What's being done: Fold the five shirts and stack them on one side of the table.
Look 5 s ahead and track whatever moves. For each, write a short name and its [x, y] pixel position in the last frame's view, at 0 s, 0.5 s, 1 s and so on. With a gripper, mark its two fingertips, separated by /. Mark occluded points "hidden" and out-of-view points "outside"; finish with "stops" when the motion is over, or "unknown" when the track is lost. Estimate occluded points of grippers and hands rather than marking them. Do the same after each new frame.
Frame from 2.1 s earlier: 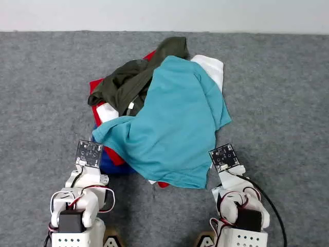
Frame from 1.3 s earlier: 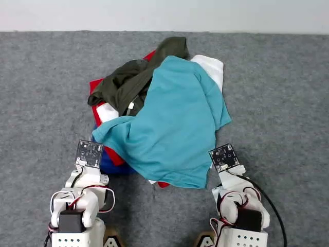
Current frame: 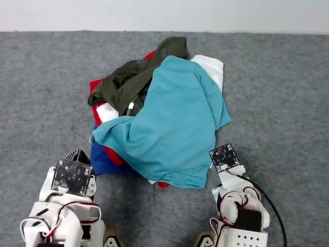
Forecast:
teal shirt: [170, 126] [170, 126] [170, 126] [170, 126] [170, 126] [170, 126] [152, 121] [61, 119] [8, 148] [29, 130] [28, 134]
left gripper: [78, 149]/[81, 149] [76, 150]/[79, 150] [79, 164]/[82, 163] [71, 146]/[75, 145] [114, 127]/[133, 136] [142, 124]/[155, 135] [117, 106]/[120, 108] [5, 69]/[9, 71] outside [16, 116]/[29, 105] [91, 99]/[115, 100]
right gripper: [218, 166]/[222, 164] [236, 163]/[240, 162] [295, 158]/[299, 158] [301, 173]/[304, 173] [259, 155]/[263, 155] [248, 148]/[251, 148] stops

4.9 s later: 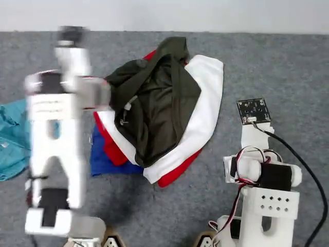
dark olive shirt: [150, 100] [149, 96] [105, 69] [45, 79] [21, 97] [22, 104] stops
white shirt: [166, 117] [166, 117] [125, 103] [70, 106] [48, 113] [48, 116] stops
red shirt: [150, 119] [150, 119] [116, 117] [71, 119] [52, 121] stops
blue printed shirt: [139, 131] [139, 131] [129, 118] [125, 114] [124, 113] stops
left gripper: [82, 98]/[111, 98] [126, 105]/[135, 107] [72, 77]/[77, 77] outside outside outside outside [53, 108]/[82, 102] [50, 121]/[79, 118] [54, 131]/[80, 129] [58, 137]/[84, 135]
right gripper: [247, 150]/[250, 150] [247, 150]/[250, 150] [247, 150]/[250, 150] [245, 153]/[248, 153] [245, 154]/[248, 154] [229, 149]/[234, 147] [202, 140]/[212, 135] [172, 131]/[187, 123] [135, 123]/[150, 111] [136, 119]/[140, 115] [146, 117]/[149, 115]

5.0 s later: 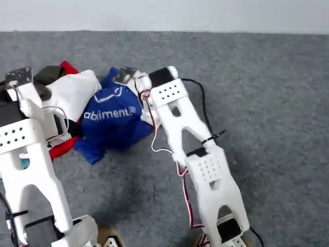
blue printed shirt: [122, 114] [135, 131] [141, 142] [142, 144] [142, 144] [143, 144] [148, 144] [164, 147] [185, 154] [194, 157] [195, 157]
left gripper: [58, 137]/[84, 135] [58, 137]/[84, 135] [58, 137]/[84, 135] [58, 137]/[84, 135] [59, 138]/[85, 137] [63, 144]/[88, 145] stops
right gripper: [146, 117]/[149, 115] [172, 173]/[179, 170] [180, 159]/[193, 151] [185, 117]/[200, 104] [178, 111]/[190, 99] [186, 110]/[189, 108] [218, 119]/[221, 117] [245, 142]/[251, 139] [264, 146]/[276, 141] [223, 127]/[238, 117] [193, 113]/[203, 105]

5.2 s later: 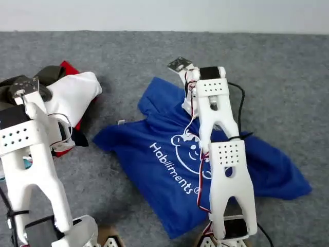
blue printed shirt: [195, 157] [196, 156] [204, 153] [217, 149] [222, 148] stops
left gripper: [63, 144]/[88, 145] [63, 144]/[88, 145] [62, 144]/[87, 146] [60, 145]/[85, 146] [64, 144]/[89, 145] [129, 157]/[149, 170] [150, 188]/[161, 204] [143, 189]/[147, 195] [116, 169]/[121, 175] [118, 146]/[122, 152] [131, 132]/[135, 136]
right gripper: [191, 111]/[198, 105] [205, 106]/[209, 103] [230, 102]/[233, 100] [262, 98]/[265, 97] [271, 103]/[275, 102] [272, 97]/[285, 95] [284, 139]/[299, 134] [280, 149]/[295, 146] [276, 164]/[290, 162] [280, 168]/[291, 167] [281, 169]/[291, 168]

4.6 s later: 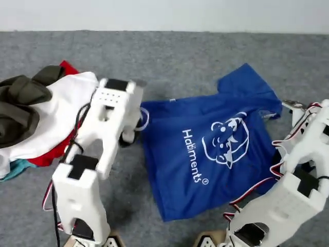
blue printed shirt: [222, 148] [221, 148] [219, 147] [205, 137] [194, 133] [192, 132] [192, 132] [192, 132] stops
left gripper: [120, 142]/[124, 147] [134, 129]/[138, 133] [148, 116]/[151, 118] [125, 101]/[128, 102] [108, 97]/[115, 97] [112, 118]/[121, 122] [119, 144]/[131, 153] [124, 167]/[138, 181] [118, 176]/[135, 189] [134, 190]/[146, 202] [134, 197]/[143, 209]
right gripper: [281, 169]/[291, 168] [281, 169]/[291, 168] [281, 169]/[291, 168] [281, 169]/[291, 168] [281, 169]/[291, 168] [275, 175]/[286, 172] [267, 182]/[280, 176] [260, 188]/[274, 181] [259, 189]/[274, 182] [263, 186]/[275, 179] [268, 172]/[275, 168]

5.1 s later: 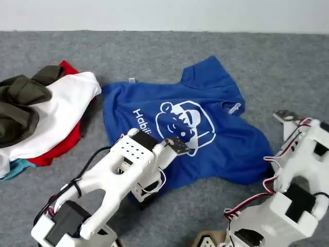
blue printed shirt: [190, 130] [190, 130] [190, 129] [190, 127] [195, 131] [199, 135] [190, 126] [184, 114] [179, 109] [176, 107] [176, 107]
left gripper: [133, 198]/[142, 209] [135, 195]/[141, 203] [137, 193]/[140, 196] [139, 189]/[141, 191] [147, 185]/[149, 187] [149, 184]/[151, 187] [133, 158]/[136, 160] [122, 115]/[125, 117] [120, 104]/[124, 107] [115, 102]/[126, 107] [112, 131]/[126, 140]
right gripper: [269, 169]/[275, 166] [271, 167]/[275, 165] [273, 166]/[276, 163] [276, 157]/[279, 155] [296, 164]/[299, 163] [305, 165]/[308, 164] [274, 132]/[277, 130] [252, 101]/[256, 99] [237, 81]/[241, 80] [228, 74]/[239, 69] [239, 89]/[252, 84]

